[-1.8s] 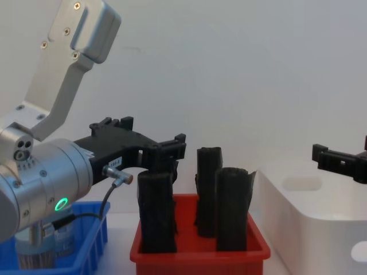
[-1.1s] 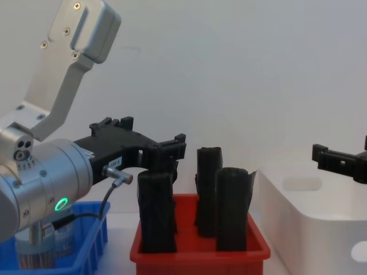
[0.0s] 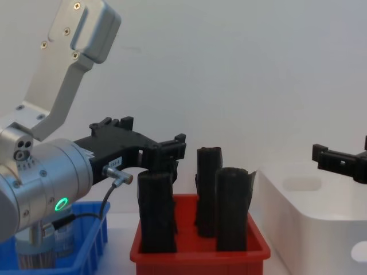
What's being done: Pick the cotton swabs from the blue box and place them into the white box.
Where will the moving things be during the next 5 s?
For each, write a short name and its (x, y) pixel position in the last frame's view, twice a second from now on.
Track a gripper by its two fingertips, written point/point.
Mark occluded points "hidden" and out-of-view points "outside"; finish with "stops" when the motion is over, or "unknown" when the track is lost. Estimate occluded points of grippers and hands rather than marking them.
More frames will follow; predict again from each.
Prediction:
black garbage bag roll: (232, 216) (232, 216) (232, 216) (232, 216) (232, 216) (232, 216) (232, 216) (232, 216) (226, 216) (214, 215) (212, 216)
right gripper: (317, 153)/(366, 143) (317, 153)/(366, 143) (317, 153)/(366, 143) (317, 153)/(366, 143) (312, 152)/(363, 142) (278, 158)/(325, 145) (244, 175)/(287, 158) (211, 194)/(253, 172) (193, 204)/(230, 182) (185, 207)/(217, 190) (188, 206)/(214, 192)

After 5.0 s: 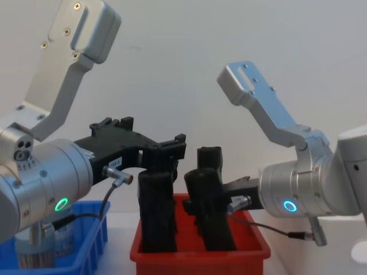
black garbage bag roll: (212, 216) (218, 196) (254, 140) (287, 101) (306, 135) (301, 180) (299, 198) stops
left gripper: (181, 144)/(128, 125) (181, 144)/(128, 125) (181, 144)/(128, 125) (181, 144)/(128, 125) (181, 144)/(128, 125) (180, 144)/(127, 125) (155, 143)/(100, 125) (103, 155)/(51, 137) (44, 174)/(0, 156) (71, 183)/(23, 166) (93, 192)/(42, 178)
right gripper: (188, 206)/(214, 192) (192, 176)/(221, 166) (231, 118)/(261, 111) (267, 79)/(297, 75) (286, 109)/(316, 105) (279, 124)/(317, 118) (276, 130)/(317, 122) stops

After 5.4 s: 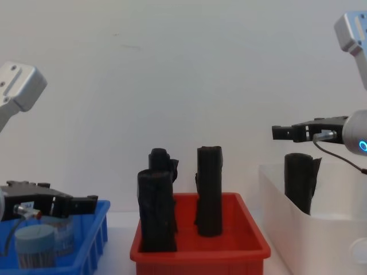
cotton swab jar with blue lid: (36, 254) (36, 254) (36, 254) (37, 254) (36, 253) (34, 249) (43, 216) (67, 144) (114, 59) hidden hidden
left gripper: (92, 203)/(44, 190) (79, 216)/(30, 205) (67, 228)/(18, 219) (60, 237)/(12, 229) (55, 242)/(13, 235) (52, 237)/(18, 232) (61, 202)/(26, 196) (85, 131)/(49, 124) (133, 45)/(95, 37) (198, 3)/(161, 0) (243, 0)/(207, 0)
right gripper: (276, 132)/(318, 124) (276, 132)/(318, 124) (276, 132)/(318, 124) (276, 132)/(318, 124) (276, 132)/(318, 124) (276, 132)/(318, 124) (276, 132)/(317, 124) (271, 127)/(312, 119) (254, 117)/(293, 108) (240, 117)/(279, 103) (234, 112)/(274, 91)

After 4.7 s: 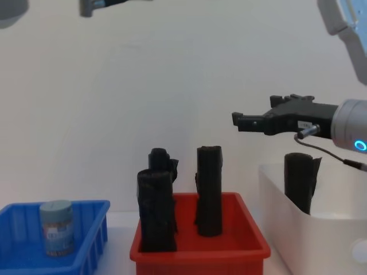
cotton swab jar with blue lid: hidden hidden hidden (242, 6) (235, 19) (233, 28) (235, 33) (235, 35) (234, 36) (233, 37) (233, 40)
left gripper: (224, 0)/(186, 0) (256, 0)/(221, 0) (263, 0)/(228, 0) (263, 0)/(228, 0) (256, 3)/(221, 0) (258, 11)/(223, 3) (261, 17)/(224, 8) (260, 20)/(223, 11) (259, 21)/(221, 12) (258, 23)/(220, 13) (257, 27)/(219, 17)
right gripper: (237, 120)/(275, 103) (233, 107)/(272, 83) (231, 93)/(272, 66) (233, 79)/(276, 51) (235, 71)/(279, 42) (229, 74)/(272, 44) (223, 77)/(265, 47) (220, 80)/(262, 50) (214, 84)/(256, 54) (211, 83)/(253, 54) (210, 77)/(252, 52)

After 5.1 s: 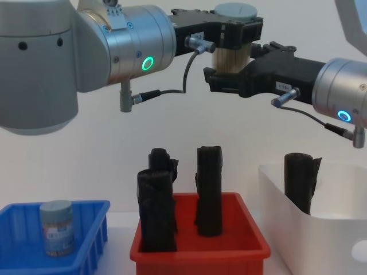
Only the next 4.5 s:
black garbage bag roll: (299, 198) (299, 198) (299, 198) (299, 198) (299, 198) (299, 198) (299, 198) (297, 198) (295, 198) (292, 198)
cotton swab jar with blue lid: (233, 40) (234, 40) (249, 43) (268, 47) (286, 51) (321, 82) (334, 123) (329, 217) (328, 223) (328, 223)
left gripper: (257, 27)/(218, 18) (258, 28)/(218, 19) (260, 29)/(216, 19) (263, 30)/(212, 19) (266, 31)/(209, 18) stops
right gripper: (209, 76)/(252, 51) (213, 71)/(250, 54) (229, 73)/(264, 58) (247, 75)/(283, 62) (266, 78)/(302, 66) (302, 107)/(337, 97) (315, 145)/(350, 136) (310, 170)/(352, 159) (303, 174)/(347, 164) (299, 166)/(343, 156)

